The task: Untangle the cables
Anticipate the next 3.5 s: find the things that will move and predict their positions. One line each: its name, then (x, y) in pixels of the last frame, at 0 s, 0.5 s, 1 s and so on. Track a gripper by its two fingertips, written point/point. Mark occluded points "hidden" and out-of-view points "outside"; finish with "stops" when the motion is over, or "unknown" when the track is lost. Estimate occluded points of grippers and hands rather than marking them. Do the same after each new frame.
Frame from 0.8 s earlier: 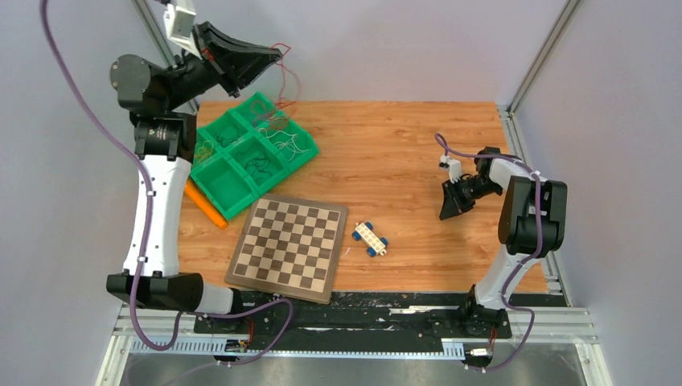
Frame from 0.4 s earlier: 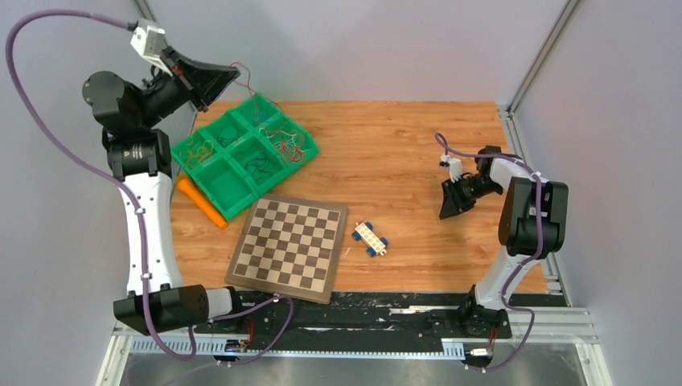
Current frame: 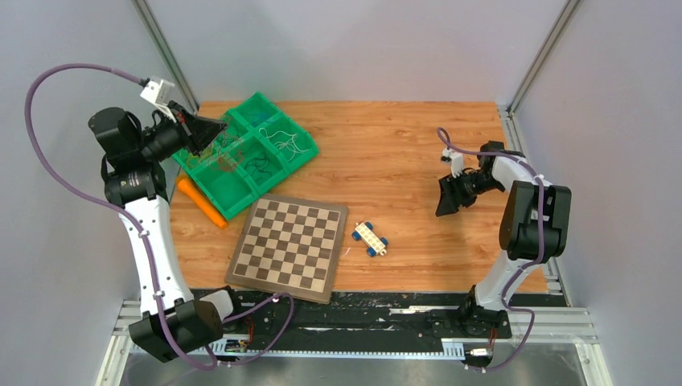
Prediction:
thin red cable: (227, 159) (235, 176) (230, 185) (218, 183) (222, 187) hidden (222, 187) (222, 187)
robot's left gripper: (226, 123)/(226, 123) (217, 155)/(217, 155) (192, 145)/(192, 145) (186, 140)/(186, 140) (230, 182)/(230, 182) (228, 189)/(234, 190) (204, 154)/(229, 162) (228, 106)/(257, 112)
robot's right gripper: (437, 214)/(446, 208) (435, 211)/(446, 205) (433, 200)/(444, 193) (415, 187)/(426, 175) (411, 189)/(421, 177) (413, 194)/(424, 181) (412, 186)/(425, 170) (411, 159)/(434, 146)

